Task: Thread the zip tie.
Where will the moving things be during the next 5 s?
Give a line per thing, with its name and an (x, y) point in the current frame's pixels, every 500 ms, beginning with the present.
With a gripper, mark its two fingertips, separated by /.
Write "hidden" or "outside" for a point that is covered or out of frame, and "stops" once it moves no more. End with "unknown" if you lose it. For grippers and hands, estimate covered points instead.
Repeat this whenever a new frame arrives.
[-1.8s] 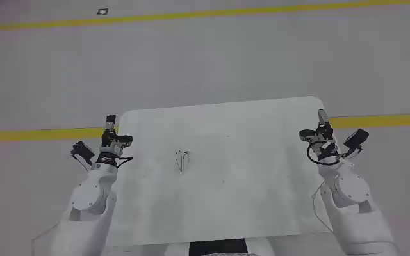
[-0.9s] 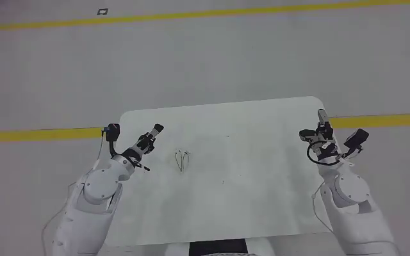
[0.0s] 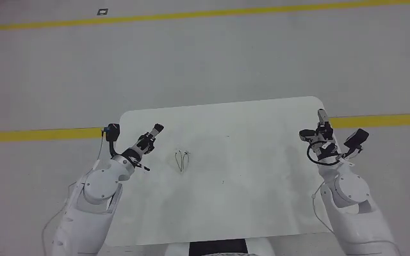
robot's left gripper: (147, 143)/(160, 126) (147, 146)/(173, 136) (149, 144)/(177, 137) (152, 142)/(187, 145) (151, 145)/(186, 149) (156, 142)/(190, 147) (156, 142)/(190, 147) (160, 147)/(192, 154) (158, 147)/(190, 152) (163, 150)/(194, 158) (159, 152)/(190, 158)

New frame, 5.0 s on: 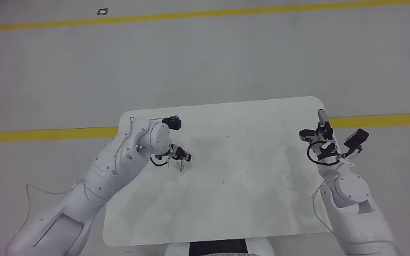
robot's left gripper: (159, 152)/(190, 158) (162, 154)/(193, 161) (164, 155)/(195, 164) (177, 157)/(187, 160) (177, 160)/(181, 161) (176, 160)/(184, 162) (180, 160)/(186, 161) (180, 160)/(186, 161) (182, 161)/(183, 161) (181, 156)/(181, 156) (179, 155)/(179, 155)

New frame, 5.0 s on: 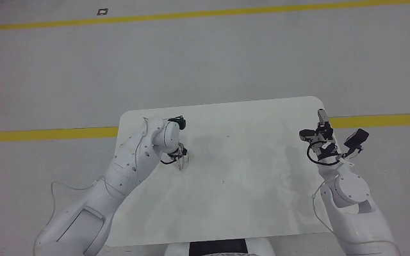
thin zip tie: (179, 158) (176, 158) (173, 159) (167, 153) (160, 145) (158, 143) (158, 143) (158, 143) (158, 143) (158, 143) (162, 145)
robot's left gripper: (179, 155)/(179, 155) (177, 154)/(177, 154) (172, 155)/(172, 156) (168, 149)/(168, 149) (159, 140)/(159, 140) stops
robot's right gripper: (323, 108)/(305, 131) (323, 108)/(305, 131) (323, 108)/(305, 131) (322, 108)/(304, 131) (280, 116)/(278, 139) (279, 115)/(278, 138) (236, 138)/(249, 156) (228, 146)/(240, 163) (220, 139)/(218, 168) (222, 136)/(215, 168) (213, 122)/(201, 161)

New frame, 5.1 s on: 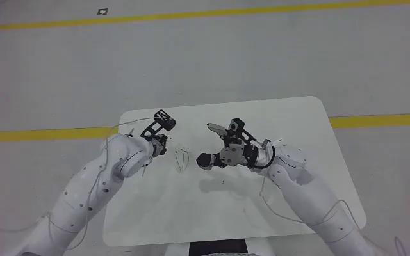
robot's right gripper: (210, 123)/(197, 162) (207, 123)/(194, 164) (194, 112)/(182, 157) (193, 112)/(179, 159) (189, 112)/(174, 159) (189, 112)/(174, 159) (196, 112)/(180, 158) (208, 119)/(194, 161) (206, 128)/(196, 167) (205, 130)/(198, 167) (202, 126)/(197, 162)

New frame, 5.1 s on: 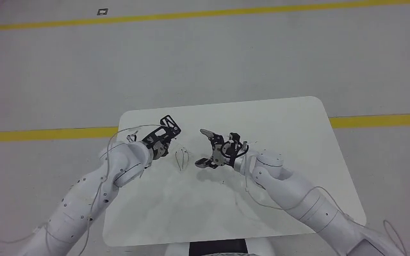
robot's left gripper: (167, 140)/(168, 140) (174, 146)/(174, 146) stops
robot's right gripper: (202, 127)/(197, 163) (197, 131)/(197, 165) (196, 135)/(197, 168) (193, 135)/(196, 166) (193, 135)/(196, 166) (193, 134)/(195, 163) (193, 133)/(195, 162) (192, 130)/(193, 159) (190, 131)/(191, 159) (189, 134)/(189, 155) (186, 138)/(186, 150)

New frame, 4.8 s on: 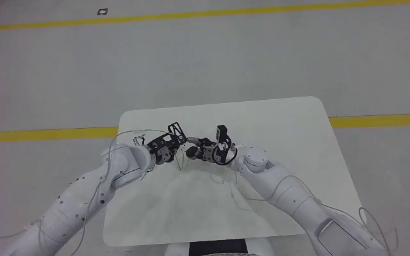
thin zip tie: (179, 146) (179, 146) (179, 146) (179, 146) (179, 146) (179, 146) (181, 145) (185, 143) (190, 140) (195, 141) (197, 144)
robot's left gripper: (177, 145)/(177, 145) (177, 145)/(177, 145) (177, 145)/(177, 145) (177, 145)/(177, 145) (177, 145)/(177, 145) (177, 145)/(177, 145) (172, 137)/(181, 153) (165, 130)/(183, 162) (156, 138)/(177, 160) (154, 143)/(174, 156) (158, 153)/(172, 157)
robot's right gripper: (187, 137)/(187, 151) (184, 139)/(184, 147) (183, 142)/(183, 146) (183, 142)/(183, 145) (183, 143)/(183, 145) (183, 144)/(183, 145) (184, 144)/(184, 145) (188, 141)/(188, 142) (193, 140)/(193, 140) (197, 141)/(197, 141) (198, 144)/(198, 144)

